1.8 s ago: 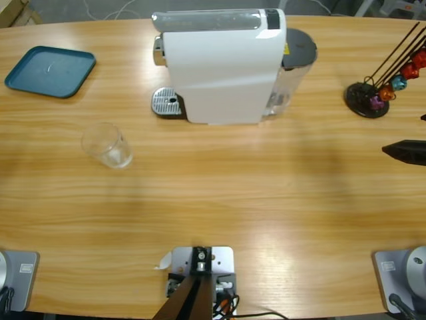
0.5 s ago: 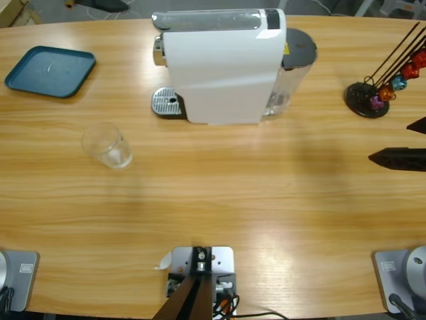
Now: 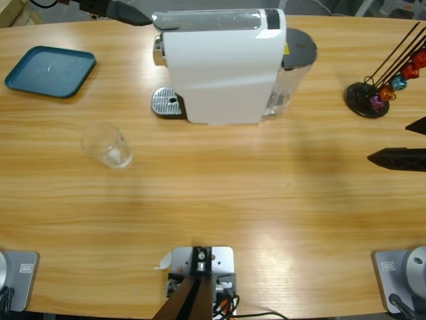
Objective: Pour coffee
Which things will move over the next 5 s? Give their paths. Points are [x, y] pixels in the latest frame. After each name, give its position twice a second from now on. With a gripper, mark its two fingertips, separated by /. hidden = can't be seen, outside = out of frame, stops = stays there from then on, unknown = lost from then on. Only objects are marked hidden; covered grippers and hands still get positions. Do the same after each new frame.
silver coffee machine lever: [206, 21] [206, 21] [207, 20] [247, 8] [255, 5] stops
robot's left gripper: [137, 2]/outside [141, 0]/[141, 0] [141, 5]/[141, 5] outside [53, 4]/[85, 11] [6, 53]/[30, 75] [9, 49]/[33, 69] stops
robot's right gripper: [383, 155]/[420, 126] [383, 155]/[420, 126] [383, 155]/[420, 126] [383, 156]/[421, 126] outside outside outside outside outside outside outside

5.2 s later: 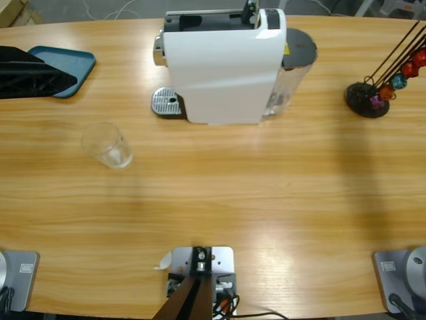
robot's left gripper: [11, 51]/[36, 68] [16, 59]/[41, 78] [19, 65]/[45, 85] [23, 67]/[48, 87] [28, 68]/[54, 88] [31, 77]/[58, 98] stops
robot's right gripper: outside outside outside [423, 8]/outside [422, 13]/outside outside outside outside outside outside outside

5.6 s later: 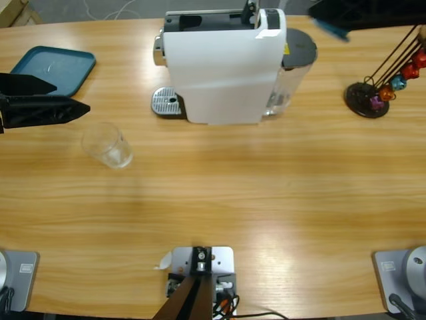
silver coffee machine lever: [255, 5] [255, 5] [255, 5] [255, 5] hidden hidden [255, 5] hidden hidden [253, 5] [240, 4]
blue coffee capsule: [332, 25] [249, 22] [196, 12] [168, 7] [177, 9] hidden hidden hidden hidden hidden hidden
robot's left gripper: [29, 80]/[56, 101] [29, 83]/[56, 104] [31, 88]/[58, 110] [32, 90]/[59, 112] [32, 91]/[59, 113] [33, 95]/[61, 117] [33, 94]/[61, 117] [28, 92]/[54, 114] [19, 90]/[44, 120] [17, 90]/[42, 120] [16, 91]/[40, 121]
robot's right gripper: [327, 7]/[330, 3] outside outside [166, 3]/[177, 3] [175, 6]/[187, 7] [161, 12]/[203, 14] [154, 1]/outside [125, 0]/[125, 0] outside outside outside

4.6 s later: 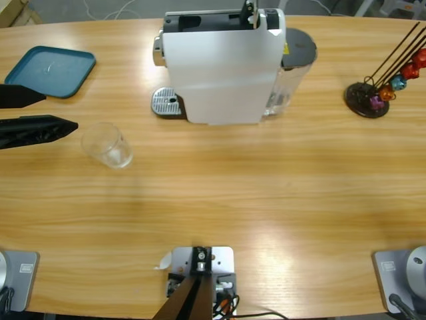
clear glass cup: [107, 145] [107, 145] [107, 145] [107, 145] [107, 145] [107, 145] [107, 145] [112, 143] [112, 143] [107, 142] [104, 132]
silver coffee machine lever: [253, 5] [237, 3] [211, 10] [204, 15] [205, 17] [206, 19] [206, 21] [206, 21] hidden [206, 21] [206, 21]
robot's left gripper: [17, 90]/[42, 120] [13, 91]/[37, 122] [8, 91]/[32, 121] outside/[26, 114] outside/[21, 127] outside/[31, 138] [55, 148]/[87, 173] [85, 145]/[118, 165] [93, 142]/[120, 155] [102, 145]/[102, 145] [97, 147]/[97, 147]
robot's right gripper: outside outside [164, 8]/[164, 8] [169, 19]/[169, 19] [172, 31]/[172, 31] outside outside [156, 6]/outside [157, 22]/outside [161, 39]/[224, 17] [160, 49]/[228, 24]

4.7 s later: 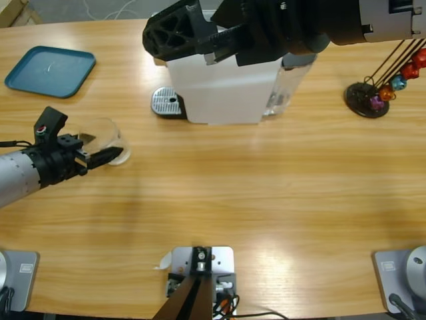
clear glass cup: [104, 141] [104, 127] [131, 94] [151, 89] [159, 87] stops
robot's left gripper: [100, 145]/[100, 145] [96, 128]/[96, 128] [124, 89]/[124, 89] [147, 84]/[147, 84] [146, 76]/[163, 88] [142, 73]/[167, 92] [133, 75]/[158, 96] [71, 108]/[98, 136] [72, 112]/[100, 139] [75, 114]/[102, 141] [75, 115]/[103, 142]
robot's right gripper: [162, 42]/[224, 21] [180, 48]/[246, 16] [206, 48]/[270, 12] [201, 64]/[263, 26] [200, 71]/[260, 33] [195, 82]/[254, 42] [211, 77]/[251, 49] outside [269, 3]/[269, 3] outside [278, 4]/[278, 4]

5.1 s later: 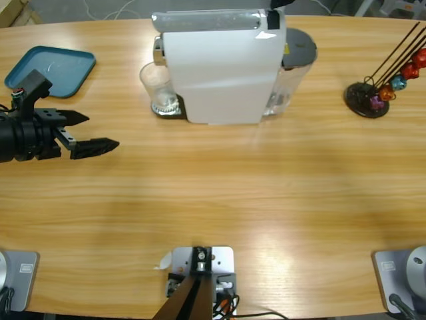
robot's left gripper: [75, 115]/[103, 142] [75, 115]/[103, 142] [45, 105]/[73, 134] [15, 123]/[38, 161] outside outside outside outside stops
robot's right gripper: [278, 4]/[278, 4] outside [329, 14]/outside [375, 137]/[412, 104] [384, 142]/[423, 107] [374, 139]/[416, 105] [372, 141]/[414, 106] stops

